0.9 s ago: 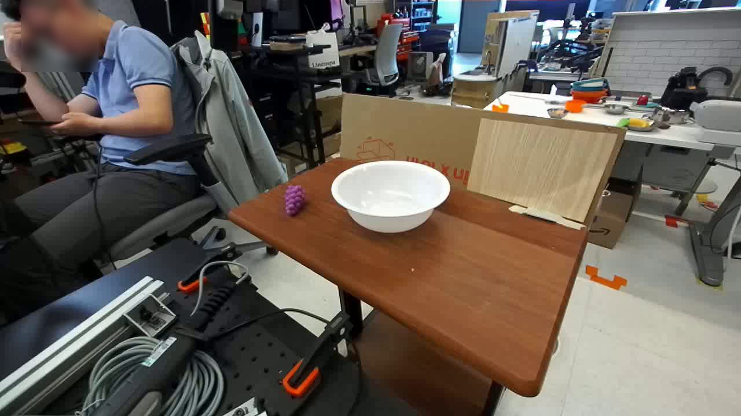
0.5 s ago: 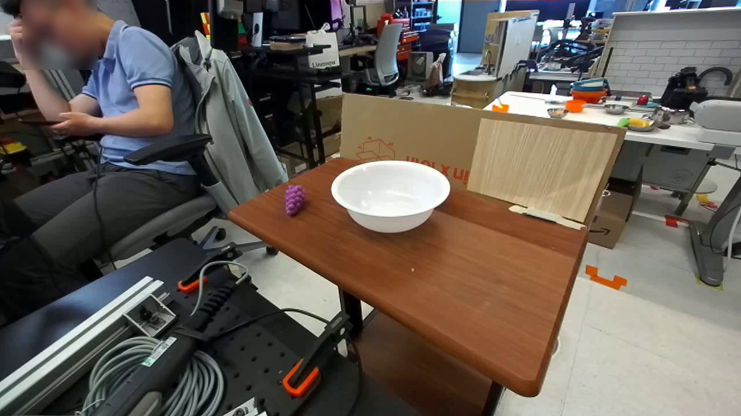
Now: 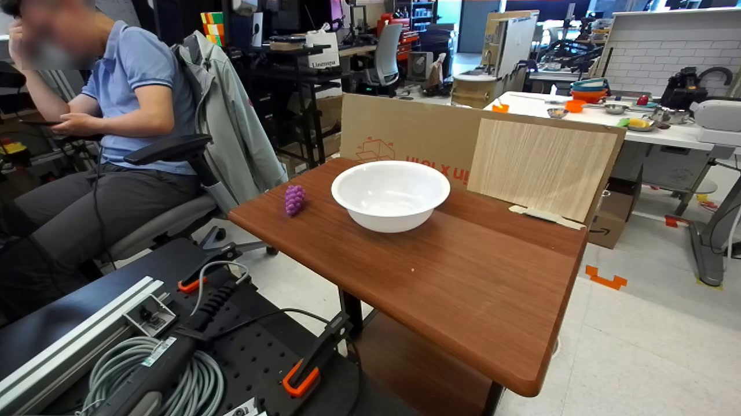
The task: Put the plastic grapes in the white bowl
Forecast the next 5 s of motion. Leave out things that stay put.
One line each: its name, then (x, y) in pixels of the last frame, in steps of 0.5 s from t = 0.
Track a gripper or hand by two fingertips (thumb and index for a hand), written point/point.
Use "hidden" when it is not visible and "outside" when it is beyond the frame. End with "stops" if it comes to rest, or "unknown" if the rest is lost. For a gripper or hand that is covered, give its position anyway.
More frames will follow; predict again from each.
gripper: (237, 46)/(175, 43) (260, 3)/(163, 10) outside outside outside/(190, 3) (285, 87)/(218, 92) (303, 136)/(251, 139) (317, 145)/(271, 149) (310, 166)/(267, 169) (308, 187)/(265, 188) (306, 203)/(281, 204)

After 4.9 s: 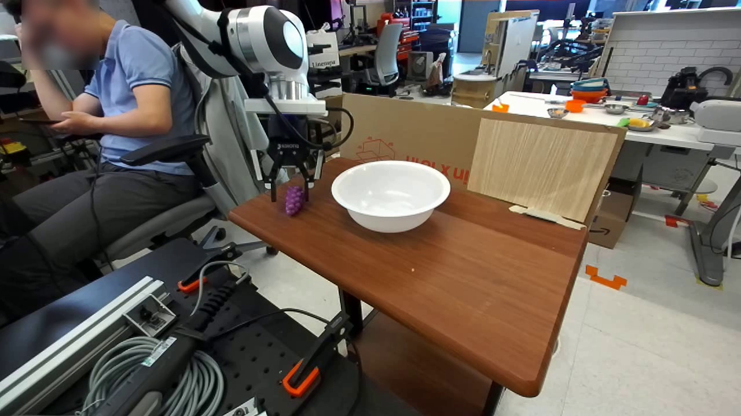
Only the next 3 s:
purple plastic grapes: (294, 200) (294, 179) (307, 138) (358, 123) (386, 147) (377, 178) (372, 196)
hand on the left: (37, 36)/(31, 23) (48, 31)/(42, 19) (56, 29)/(50, 17) stops
gripper: (307, 200)/(276, 201) (306, 200)/(287, 201) (312, 140)/(292, 141) (377, 120)/(353, 120) (408, 164)/(385, 160) (390, 180)/(370, 177) (395, 174)/(355, 166)

